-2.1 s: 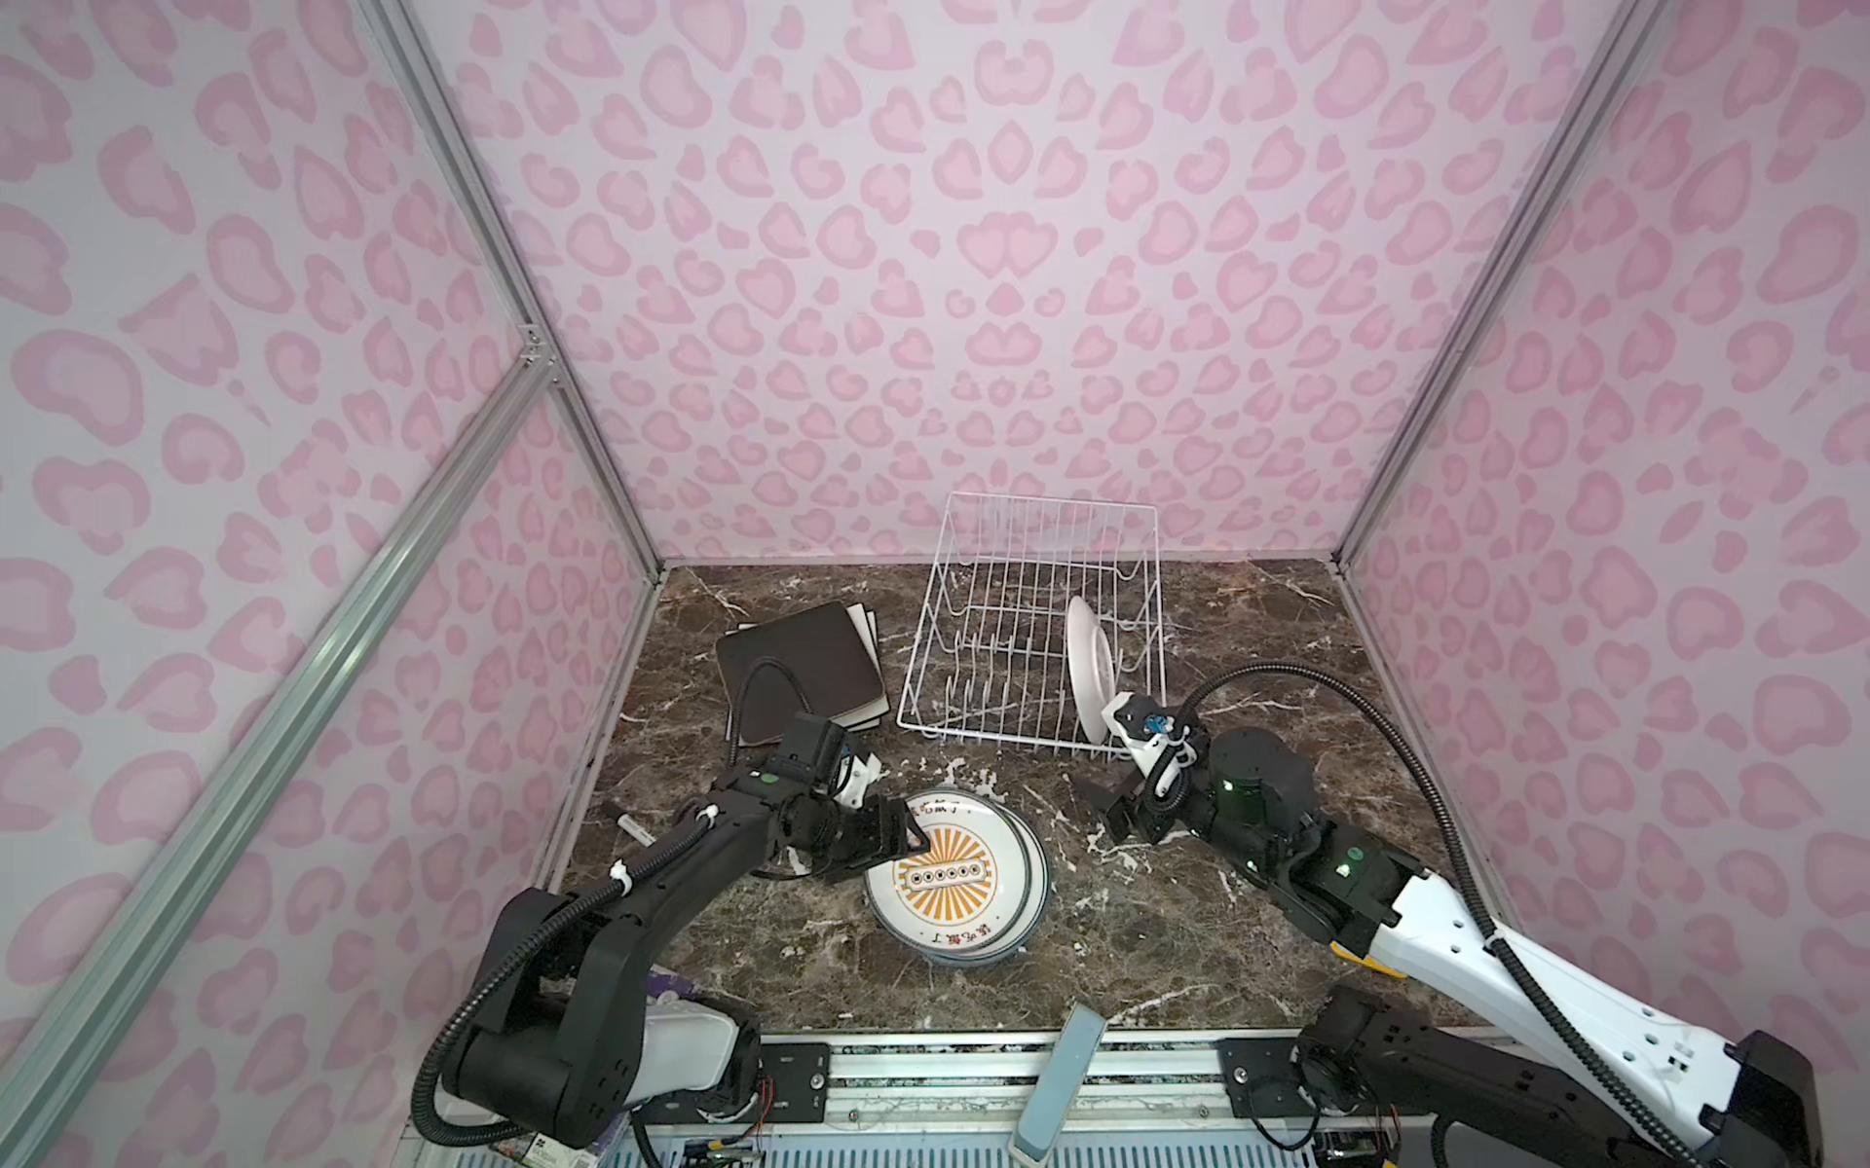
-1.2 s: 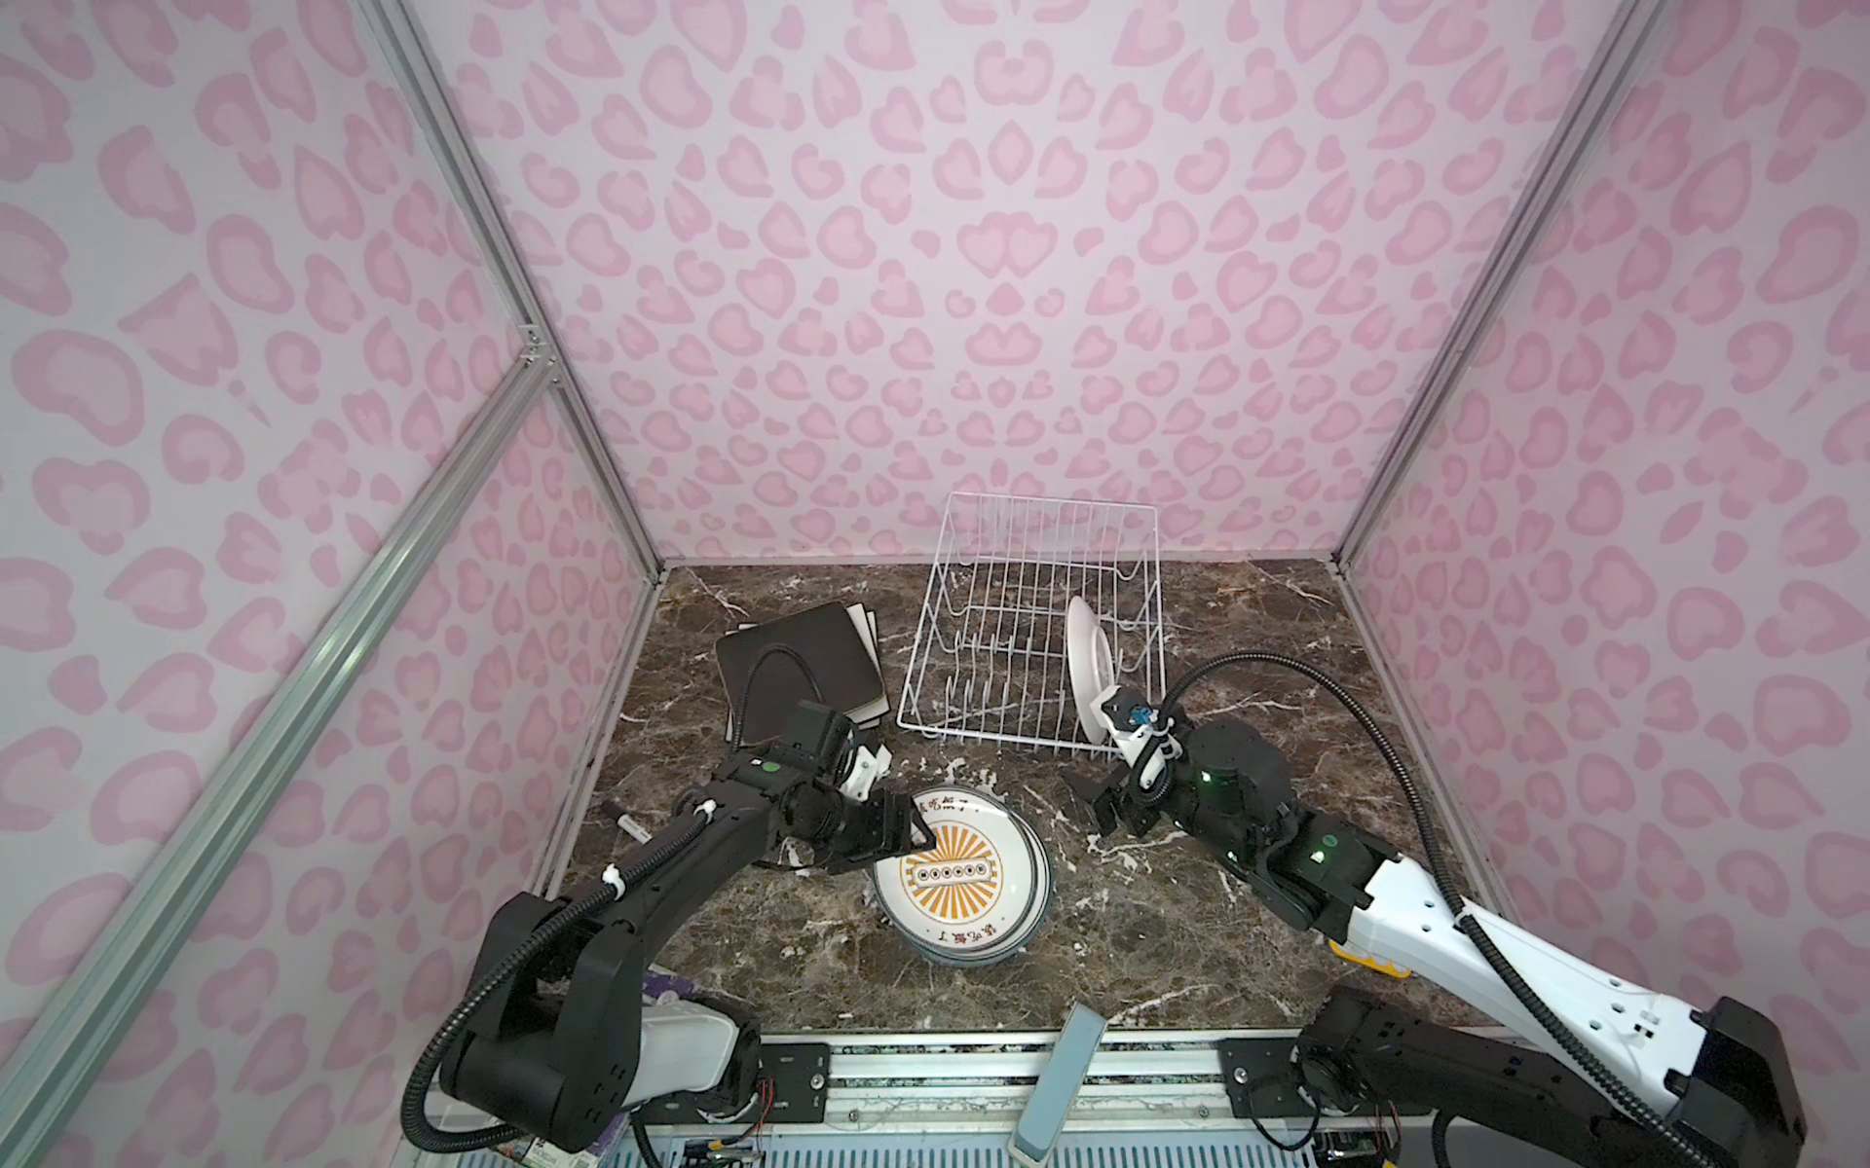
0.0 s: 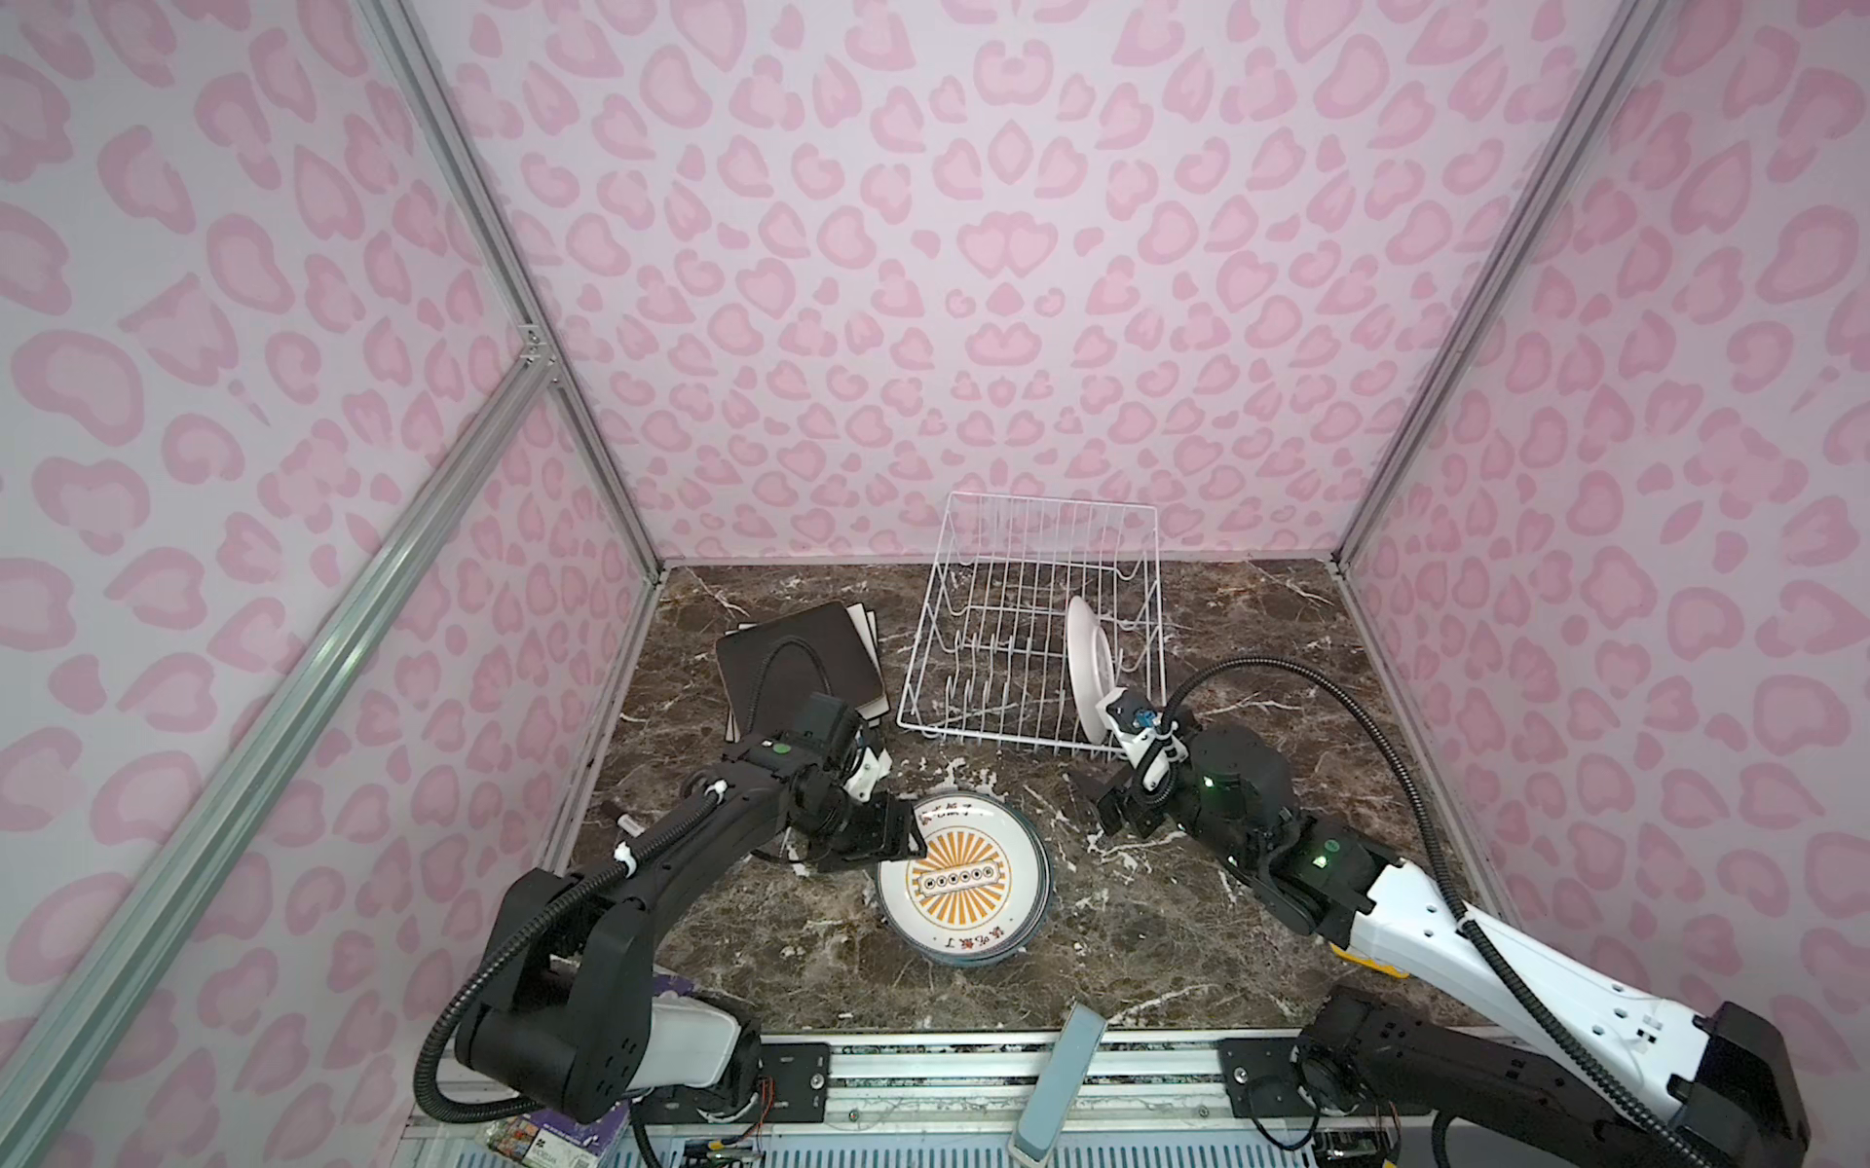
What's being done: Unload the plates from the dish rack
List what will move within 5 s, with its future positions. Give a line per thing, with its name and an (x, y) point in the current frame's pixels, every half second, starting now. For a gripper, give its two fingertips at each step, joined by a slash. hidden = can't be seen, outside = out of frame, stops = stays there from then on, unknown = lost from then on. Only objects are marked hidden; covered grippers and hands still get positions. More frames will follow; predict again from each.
white plate with black emblem: (1090, 669) (1090, 669) (1090, 669) (1090, 669) (1090, 669) (1091, 669) (1096, 668) (1103, 663) (1104, 652) (1095, 618) (1075, 583)
robot's left gripper: (881, 855)/(928, 847) (880, 779)/(929, 775) (938, 673)/(983, 673) (1032, 654)/(1075, 663) (1064, 657)/(1102, 664) (1089, 659)/(1105, 660) (1104, 658)/(1106, 658) (1109, 651)/(1114, 650) (1114, 640)/(1118, 639) (1117, 604)/(1122, 603) (1081, 599)/(1086, 601)
robot's right gripper: (1070, 769)/(1132, 714) (1100, 758)/(1171, 710) (1175, 759)/(1258, 728) (1172, 778)/(1251, 747) (1178, 757)/(1258, 731) (1193, 749)/(1277, 730) (1205, 755)/(1289, 739) (1210, 755)/(1294, 739) (1205, 758)/(1287, 741) (1200, 744)/(1281, 729) (1196, 717)/(1275, 711)

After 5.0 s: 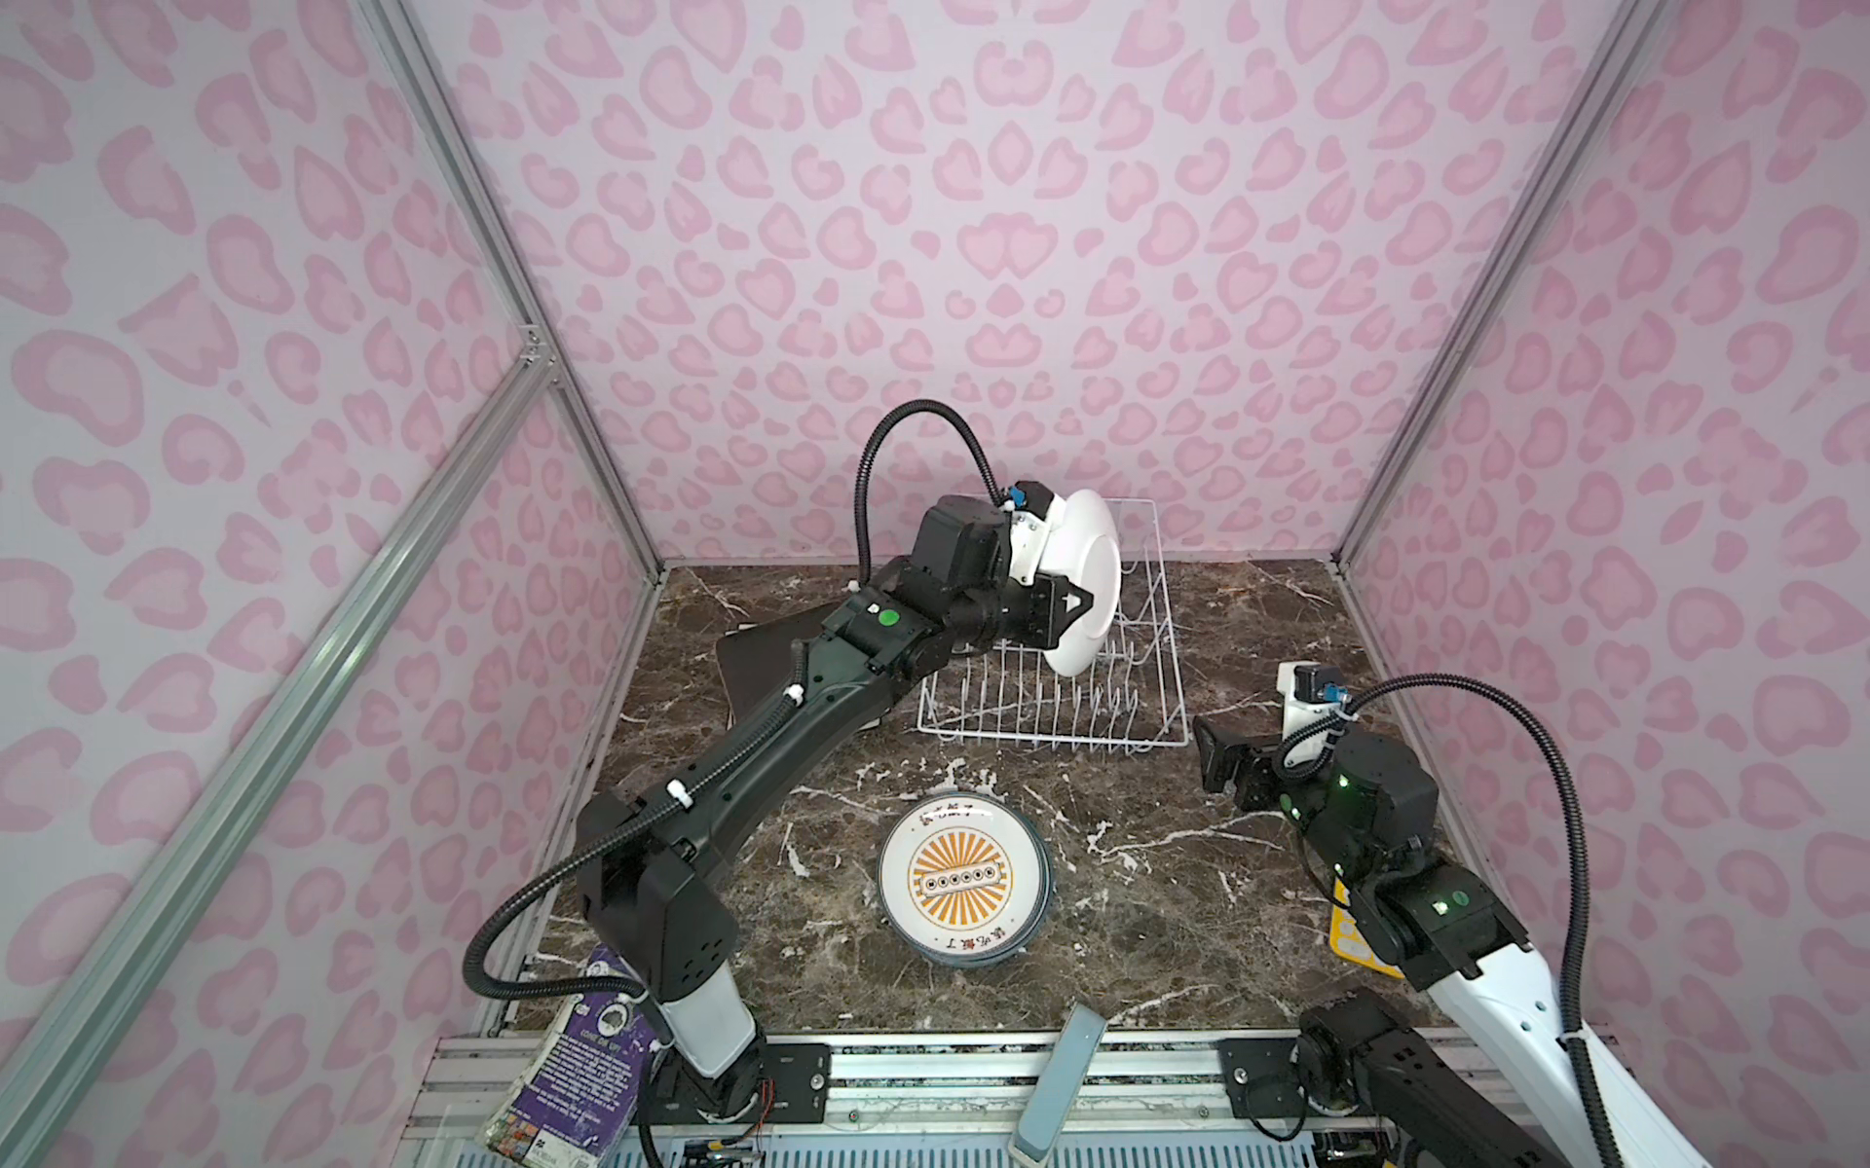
white plate with black emblem: (1078, 581) (1026, 607) (1016, 657) (1019, 682) (1018, 680) (1023, 679) (1027, 670) (1039, 653) (1065, 637) (1072, 644) (1064, 656)
robot's left gripper: (1085, 595)/(1091, 596) (1011, 652)/(1016, 657) (992, 702)/(996, 707) (1013, 713)/(1014, 719) (1011, 712)/(1012, 718) (1013, 711)/(1014, 717) (1013, 688)/(1026, 726) (1009, 678)/(1039, 727) (956, 628)/(1012, 666) (917, 600)/(968, 599) (981, 635)/(1012, 623)
robot's right gripper: (1197, 719)/(1277, 713) (1171, 649)/(1239, 667) (1101, 626)/(1150, 647) (1064, 651)/(1099, 664) (1060, 670)/(1073, 677) (1071, 673)/(1075, 676) (1074, 666)/(1078, 668) (1093, 642)/(1096, 645) (1122, 626)/(1125, 629) (1128, 634)/(1131, 637) (1118, 649)/(1121, 651)

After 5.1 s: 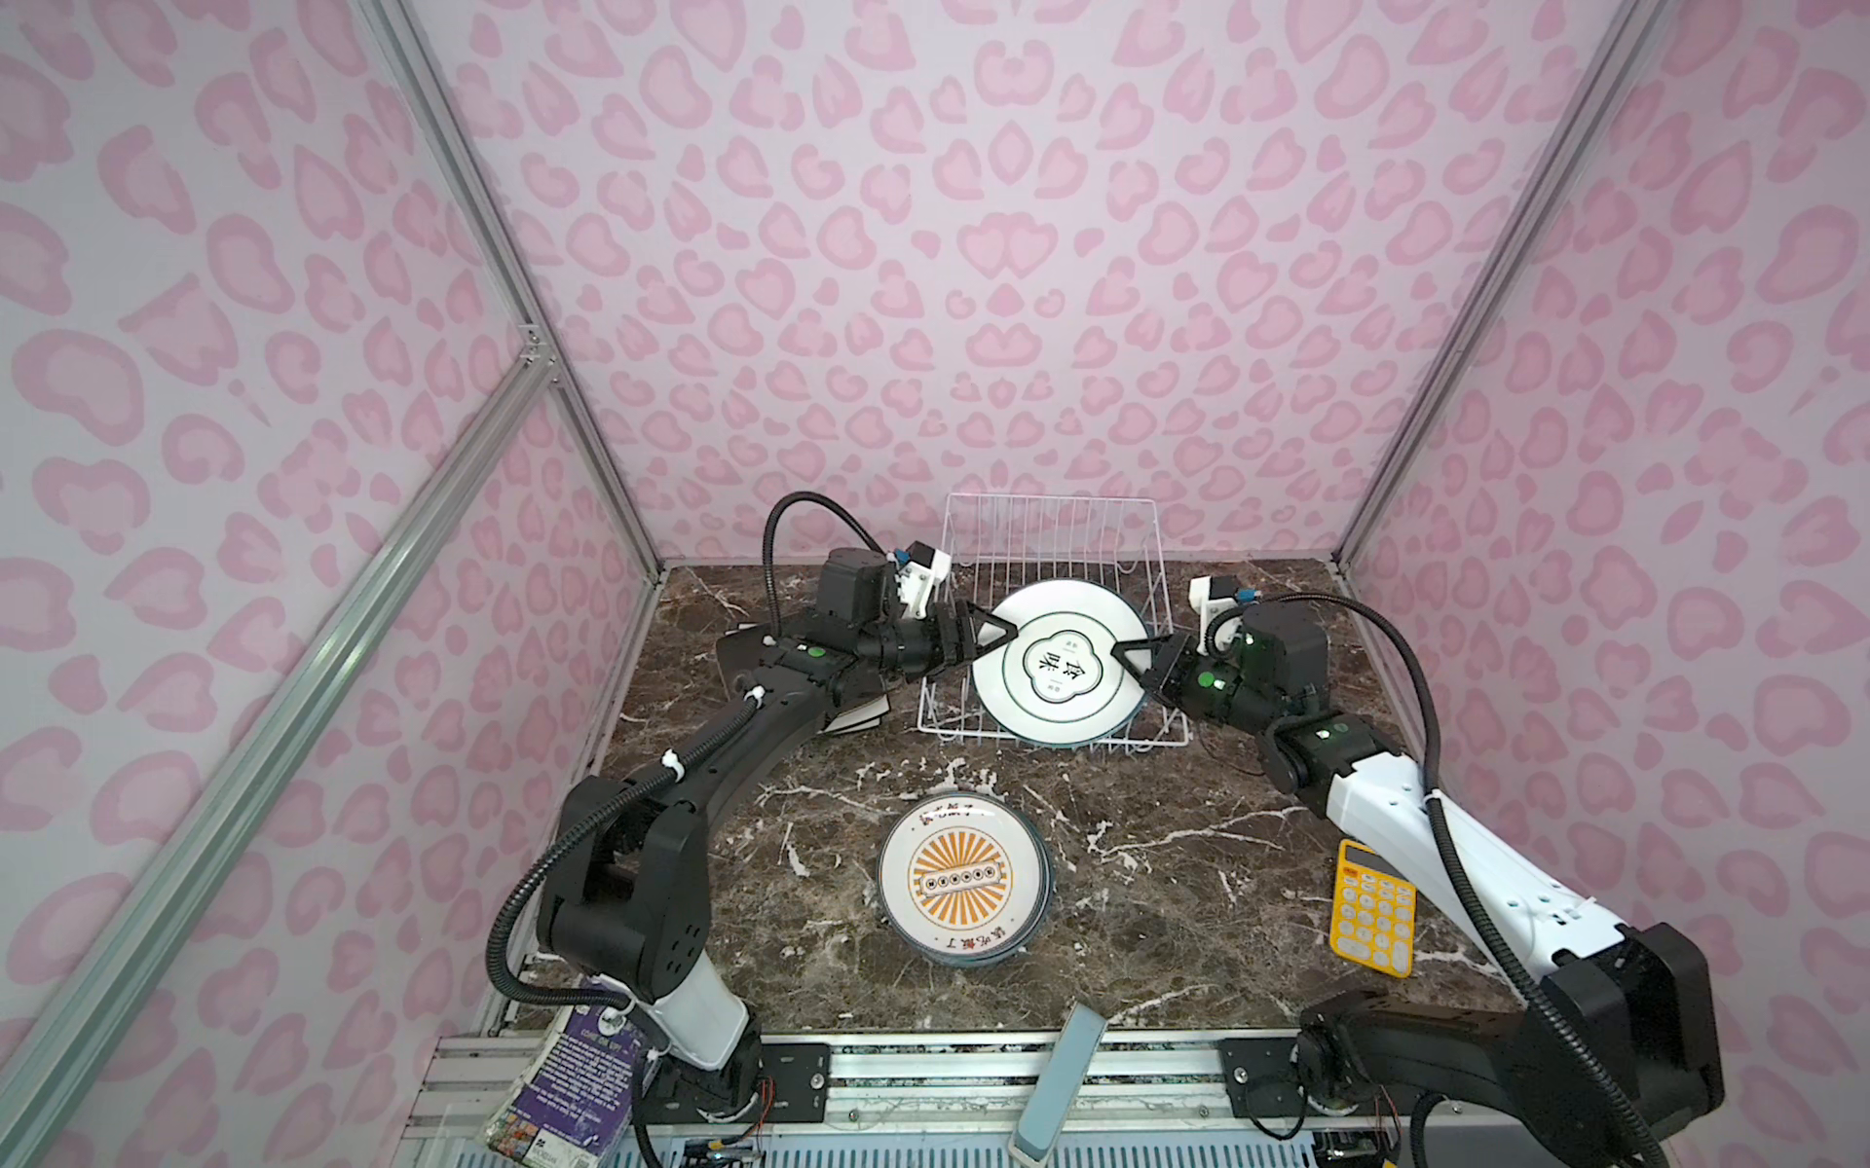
white plate with black emblem: (1061, 660) (1053, 656) (1048, 661) (1029, 690) (987, 737) (960, 782) (958, 825) (955, 867) stops
robot's left gripper: (989, 646)/(1016, 633) (1003, 649)/(1013, 643) (1007, 649)/(1008, 648) (991, 659)/(993, 658) (944, 709)/(945, 708) (901, 793)/(903, 791) (899, 850)/(901, 848) (903, 856)/(909, 853) (875, 868)/(917, 846) (877, 864)/(920, 842) (888, 860)/(931, 840)
robot's right gripper: (1115, 648)/(1118, 650) (1101, 643)/(1103, 646) (1101, 643)/(1103, 645) (1104, 634)/(1132, 644) (1115, 693)/(1174, 657) (1092, 778)/(1142, 710) (1076, 810)/(1119, 736) (1083, 802)/(1130, 731) stops

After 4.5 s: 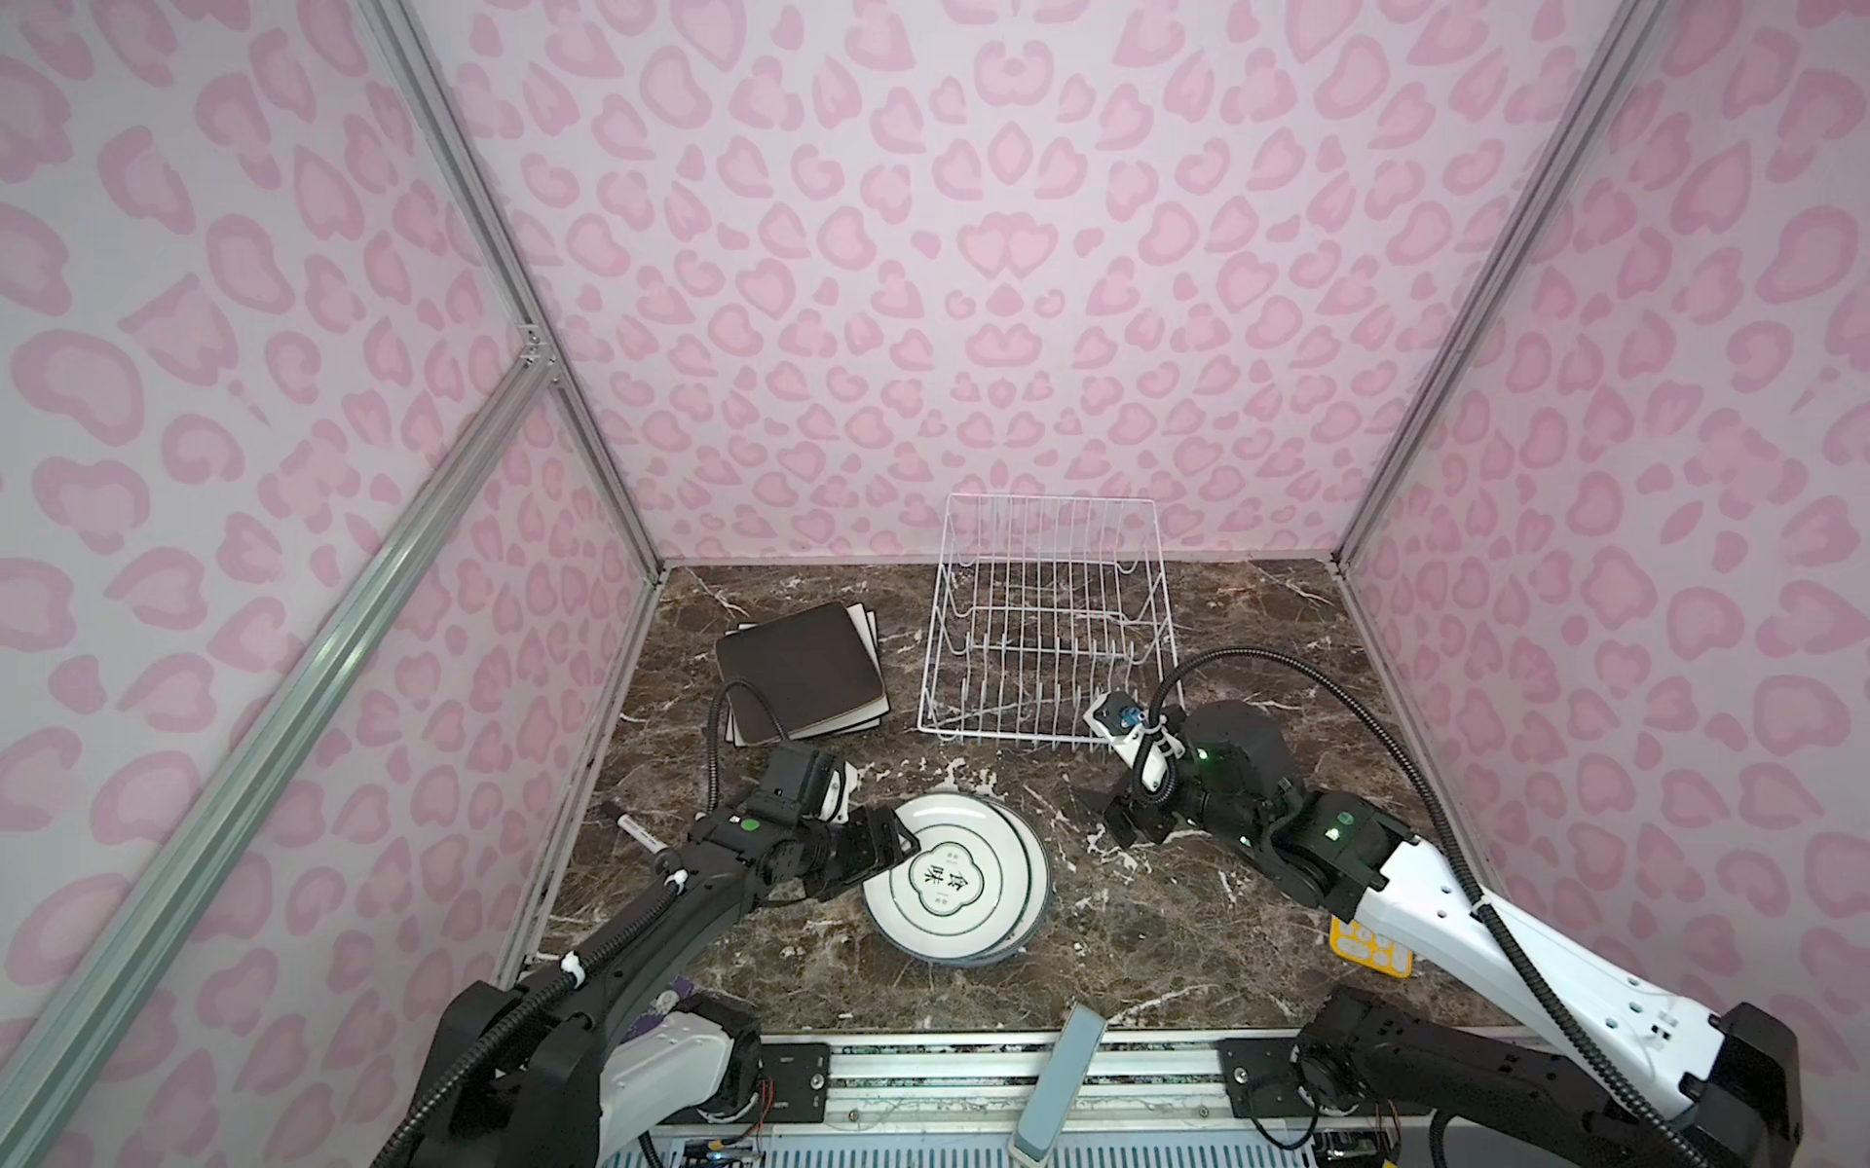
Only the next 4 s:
robot's left gripper: (877, 864)/(920, 842) (888, 860)/(931, 840) (881, 819)/(928, 804) (788, 733)/(858, 721) (687, 737)/(764, 713) (684, 741)/(754, 717) (691, 729)/(761, 709) (696, 727)/(765, 709) unknown
robot's right gripper: (1076, 790)/(1128, 726) (1074, 793)/(1127, 729) (1092, 776)/(1152, 720) (1213, 710)/(1296, 705) (1270, 727)/(1352, 746) (1262, 736)/(1342, 753) (1244, 698)/(1321, 711) (1236, 705)/(1312, 716) unknown

